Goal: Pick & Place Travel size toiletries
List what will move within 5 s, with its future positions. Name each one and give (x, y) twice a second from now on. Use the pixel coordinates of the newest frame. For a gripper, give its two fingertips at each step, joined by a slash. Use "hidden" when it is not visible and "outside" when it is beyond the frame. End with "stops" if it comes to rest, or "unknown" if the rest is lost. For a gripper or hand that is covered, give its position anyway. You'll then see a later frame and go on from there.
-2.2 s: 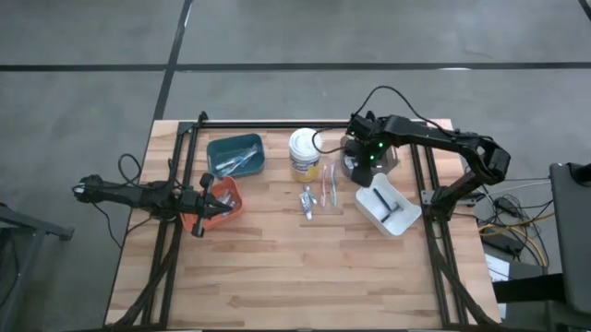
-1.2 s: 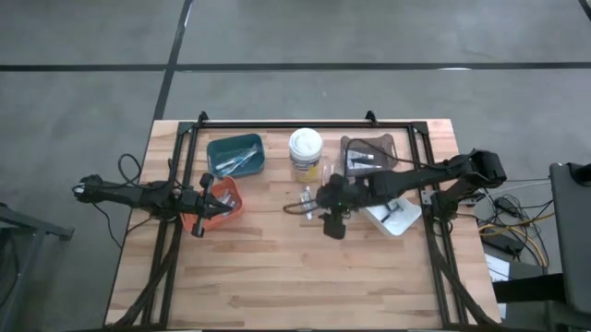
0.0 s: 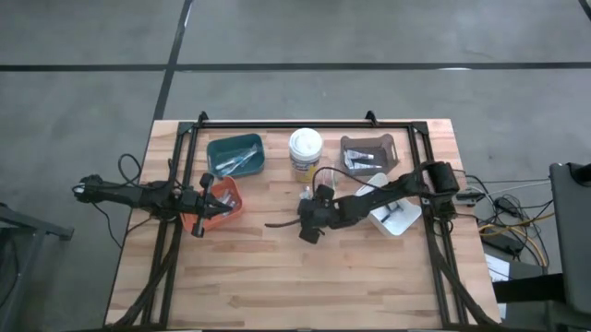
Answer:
robot's right gripper: (302, 215)/(306, 206) (307, 210)/(310, 203) (321, 208)/(322, 206) (326, 206)/(326, 205) (334, 197)/(335, 196) (348, 171)/(348, 170) (364, 156)/(365, 155) (375, 154)/(376, 153) (375, 149)/(376, 149) (369, 146)/(370, 145) (368, 140)/(374, 134)

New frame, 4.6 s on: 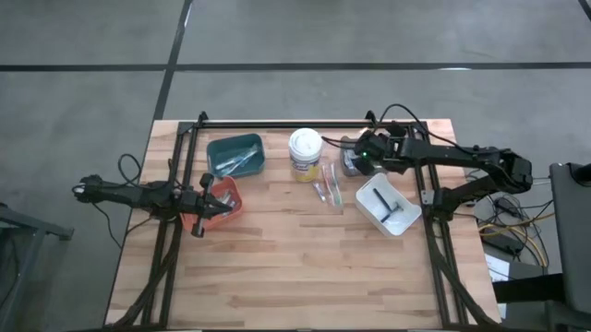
wrapped pink toothbrush: (328, 184) (328, 184) (328, 184) (328, 184) (328, 184) (328, 184) (328, 184) hidden (326, 187) (319, 191) (309, 192)
yellow wipes canister with white lid: (305, 155) (305, 155) (305, 155) (305, 155) (305, 155) (305, 155) (305, 155) (302, 155) (292, 155) stops
robot's right gripper: (371, 143)/(372, 141) (368, 140)/(374, 133) (359, 153)/(361, 146) (341, 168)/(342, 161) (335, 182)/(337, 176) (325, 191)/(328, 184) (327, 189)/(329, 184) (327, 192)/(329, 189) (329, 195)/(329, 195) (325, 196)/(325, 196) (312, 197)/(312, 197)

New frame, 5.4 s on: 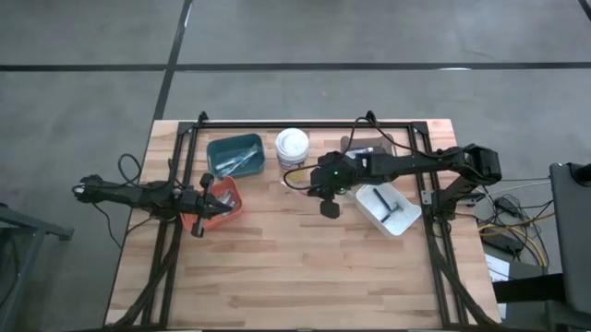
wrapped pink toothbrush: (302, 190) (297, 190) (294, 190) (290, 187) (288, 186) (288, 186) (289, 187) (284, 184) (270, 173) (257, 162) (234, 150)
robot's left gripper: (231, 208)/(231, 209) (229, 205)/(229, 206) (230, 196)/(230, 197) (233, 176)/(235, 191) (251, 178)/(255, 194) (272, 173)/(277, 189) (281, 173)/(285, 188) (283, 178)/(284, 183) (282, 177)/(283, 178) (259, 161)/(260, 162) (226, 147)/(227, 148)
robot's right gripper: (307, 195)/(307, 195) (303, 195)/(303, 195) (299, 193)/(299, 193) (294, 188)/(294, 188) (292, 187)/(292, 187) (293, 188)/(293, 188) (293, 189)/(293, 189) (294, 189)/(294, 189) (295, 187)/(294, 182) (299, 191)/(298, 185) (299, 191)/(298, 185)

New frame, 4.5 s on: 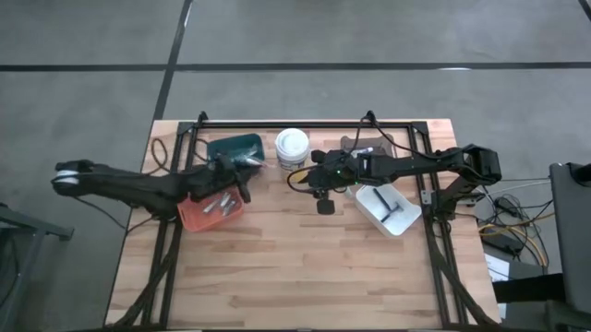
wrapped pink toothbrush: (257, 162) (234, 150) (229, 149) (231, 151) (233, 153) (239, 156) (249, 152) stops
robot's left gripper: (259, 161)/(260, 162) (226, 147)/(227, 148) (220, 147)/(221, 147) (221, 147)/(223, 147) (220, 144)/(226, 146) (219, 138)/(227, 142) (221, 136)/(228, 142) (237, 157)/(240, 168) (246, 179)/(246, 190) (246, 183)/(247, 195) (249, 185)/(249, 197)
robot's right gripper: (299, 191)/(298, 185) (299, 191)/(298, 185) (299, 190)/(298, 185) (299, 190)/(298, 185) (299, 190)/(298, 185) (299, 187)/(298, 182) (299, 187)/(298, 181) (324, 189)/(324, 184) (335, 187)/(337, 179) (337, 190)/(341, 185) (338, 187)/(342, 182)

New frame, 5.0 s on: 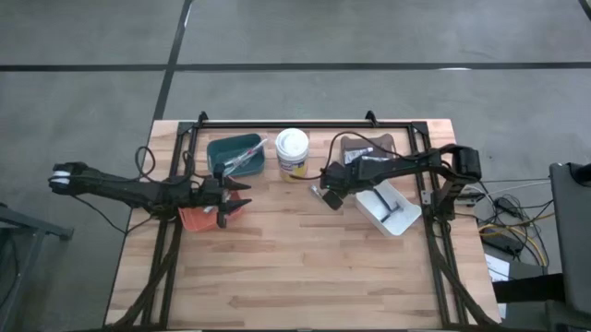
wrapped green toothbrush: hidden hidden hidden hidden (321, 190) (307, 197) (300, 198) (297, 197) (296, 197) (274, 182) (247, 165)
robot's left gripper: (249, 185)/(249, 197) (249, 185)/(250, 197) (249, 185)/(250, 197) (249, 185)/(250, 197) (250, 184)/(251, 196) (256, 182)/(258, 193) (265, 182)/(267, 194) (290, 183)/(293, 195) (286, 185)/(287, 189) (275, 180)/(275, 182) (238, 162)/(239, 163)
robot's right gripper: (338, 187)/(342, 182) (343, 186)/(347, 182) (340, 191)/(342, 190) (337, 189)/(338, 188) (329, 189)/(329, 189) (314, 200)/(314, 199) (301, 198)/(301, 197) (299, 199)/(299, 198) (299, 199)/(299, 198) (299, 195)/(299, 192) (300, 198)/(300, 190)

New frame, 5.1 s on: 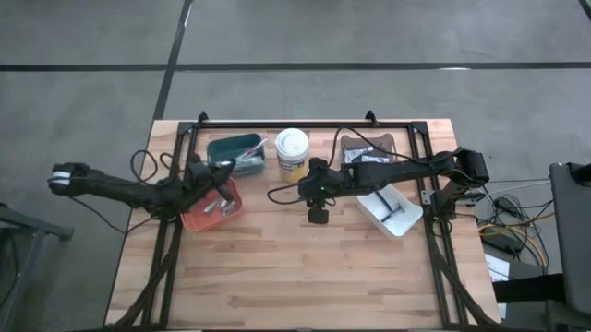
robot's left gripper: (233, 159)/(234, 160) (227, 156)/(228, 157) (231, 151)/(232, 152) (229, 150)/(233, 152) (232, 150)/(238, 155) (235, 152)/(240, 159) (240, 160)/(243, 169) (245, 167)/(247, 178) (249, 171)/(250, 181) (256, 184)/(256, 196) (279, 195)/(279, 207)
robot's right gripper: (300, 198)/(300, 190) (300, 198)/(300, 190) (300, 197)/(300, 190) (300, 197)/(299, 190) (301, 197)/(301, 191) (304, 198)/(303, 191) (332, 190)/(332, 185) (352, 197)/(351, 192) (345, 196)/(345, 191) (331, 202)/(330, 197) (340, 203)/(340, 199)

